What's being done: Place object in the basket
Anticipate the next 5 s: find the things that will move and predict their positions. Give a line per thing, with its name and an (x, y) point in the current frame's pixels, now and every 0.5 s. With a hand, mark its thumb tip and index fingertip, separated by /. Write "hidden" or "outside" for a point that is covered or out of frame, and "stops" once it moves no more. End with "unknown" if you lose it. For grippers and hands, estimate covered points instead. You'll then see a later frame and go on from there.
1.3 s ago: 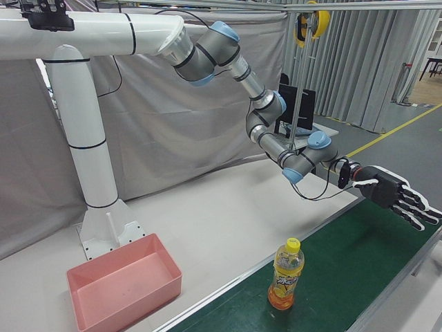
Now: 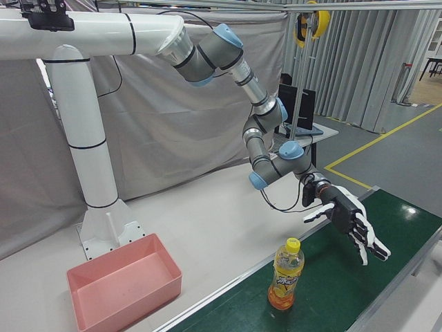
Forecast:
yellow-capped drink bottle: (286, 275) (286, 275) (286, 275) (286, 275) (286, 275) (286, 275) (286, 275) (280, 265) (274, 256) (220, 248) (163, 240)
five-fingered robot hand: (304, 221)/(369, 246) (287, 231)/(352, 266) (270, 241)/(334, 285) (263, 245)/(325, 292) (257, 249)/(316, 298) (259, 258)/(306, 292) (266, 270)/(295, 276) (262, 261)/(289, 268) (259, 253)/(283, 260) (205, 242)/(221, 258) (149, 230)/(157, 256)

